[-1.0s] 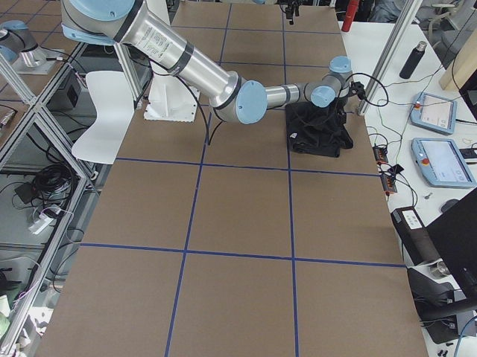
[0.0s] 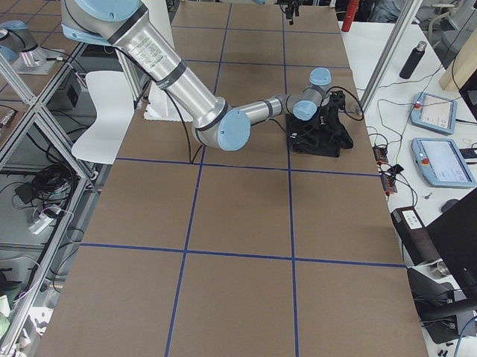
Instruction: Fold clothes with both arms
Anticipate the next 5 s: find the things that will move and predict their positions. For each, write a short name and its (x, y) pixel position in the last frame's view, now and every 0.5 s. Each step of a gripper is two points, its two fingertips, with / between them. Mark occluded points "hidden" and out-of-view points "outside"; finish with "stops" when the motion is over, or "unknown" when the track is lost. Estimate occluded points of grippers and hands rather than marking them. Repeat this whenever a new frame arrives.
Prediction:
robot's left gripper: (297, 17)/(292, 25) (297, 17)/(292, 25) (297, 17)/(292, 25) (297, 17)/(292, 25) (297, 17)/(292, 25) (297, 17)/(292, 25) (297, 17)/(291, 25) (296, 16)/(290, 24) (295, 16)/(290, 24) (295, 14)/(289, 22) (295, 2)/(289, 10)
robot's right gripper: (319, 118)/(321, 130) (314, 120)/(315, 130) (312, 120)/(313, 131) (311, 120)/(312, 132) (312, 123)/(312, 123) (321, 123)/(321, 123) (337, 126)/(337, 126) (346, 131)/(346, 131) (346, 126)/(349, 135) (348, 124)/(352, 139) (329, 148)/(333, 166)

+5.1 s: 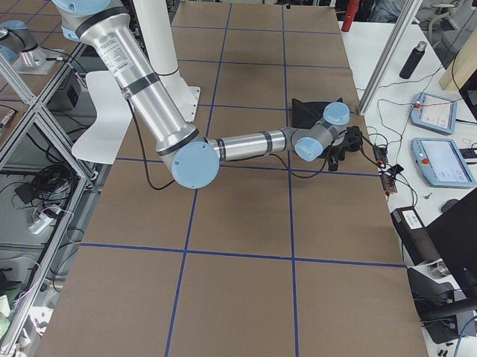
robot's left gripper: (295, 0)/(288, 9) outside outside outside outside stops
robot's right gripper: (327, 151)/(330, 169) (308, 167)/(313, 187) (264, 189)/(269, 212) (221, 218)/(223, 243) (218, 219)/(220, 244) (220, 219)/(222, 244) (220, 217)/(222, 242) stops

